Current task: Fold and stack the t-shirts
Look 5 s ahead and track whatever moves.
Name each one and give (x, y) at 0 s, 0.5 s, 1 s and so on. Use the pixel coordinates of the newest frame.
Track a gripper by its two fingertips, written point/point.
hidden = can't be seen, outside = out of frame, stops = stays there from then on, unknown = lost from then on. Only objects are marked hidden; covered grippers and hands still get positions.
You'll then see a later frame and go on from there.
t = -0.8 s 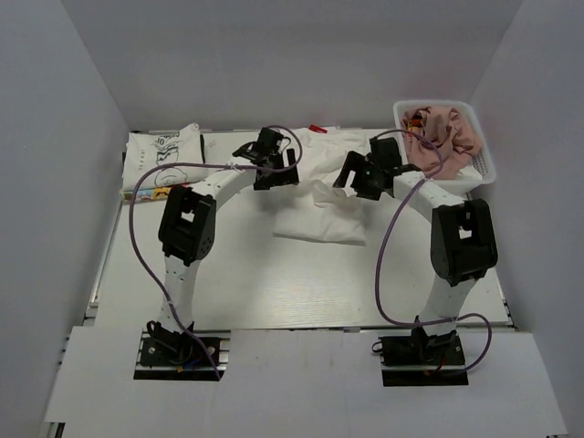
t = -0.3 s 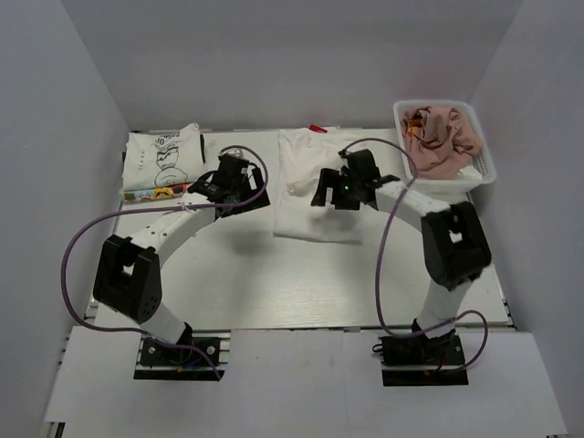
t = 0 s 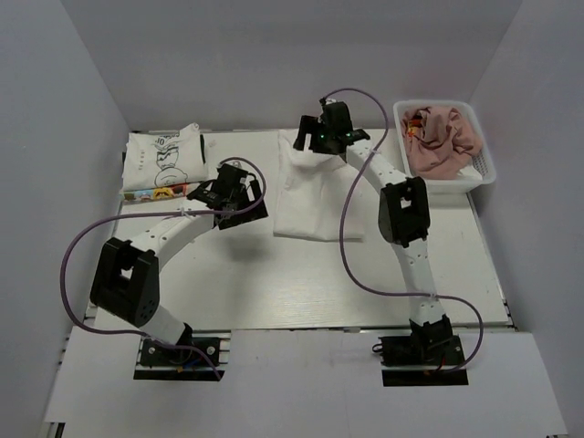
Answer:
white t-shirt with red Coca-Cola print: (320, 185) (320, 185) (320, 185) (313, 200) (307, 207) (302, 201) (298, 198) (298, 199) (299, 200) (302, 201) (292, 196)
robot's left gripper: (238, 223)/(265, 215) (257, 234)/(282, 229) (281, 232)/(281, 232) (274, 245)/(274, 245) (272, 210)/(272, 210) (260, 179)/(260, 179) (240, 176)/(263, 165) (241, 181)/(266, 174) (248, 196)/(272, 191) (267, 194)/(279, 192) (266, 185)/(266, 185)
robot's right gripper: (295, 146)/(317, 149) (344, 211)/(369, 217) (349, 233)/(370, 240) (357, 237)/(357, 237) (362, 212)/(362, 212) (345, 170)/(345, 170) (328, 149)/(346, 159) (324, 163)/(347, 166) (333, 195)/(345, 197) (338, 198)/(338, 198) (328, 194)/(349, 197)

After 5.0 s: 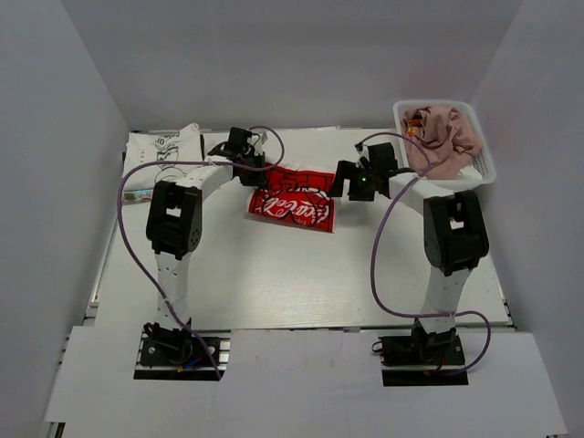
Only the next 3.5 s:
white t-shirt with red Coca-Cola print: (295, 197) (233, 163) (192, 147) (185, 139) (179, 138) (176, 151) (173, 152) (170, 152)
robot's left gripper: (266, 185)/(266, 185) (216, 141)/(216, 141) (169, 121)/(170, 121) (159, 116)/(159, 116) (141, 124)/(141, 124) (130, 148)/(137, 148) (109, 141)/(137, 135) (197, 183)/(224, 176)
robot's right gripper: (328, 194)/(349, 197) (335, 193)/(356, 196) (338, 196)/(361, 199) (336, 196)/(359, 199) (335, 195)/(357, 198) (334, 194)/(356, 197) (333, 196)/(357, 199) (348, 216)/(371, 219)

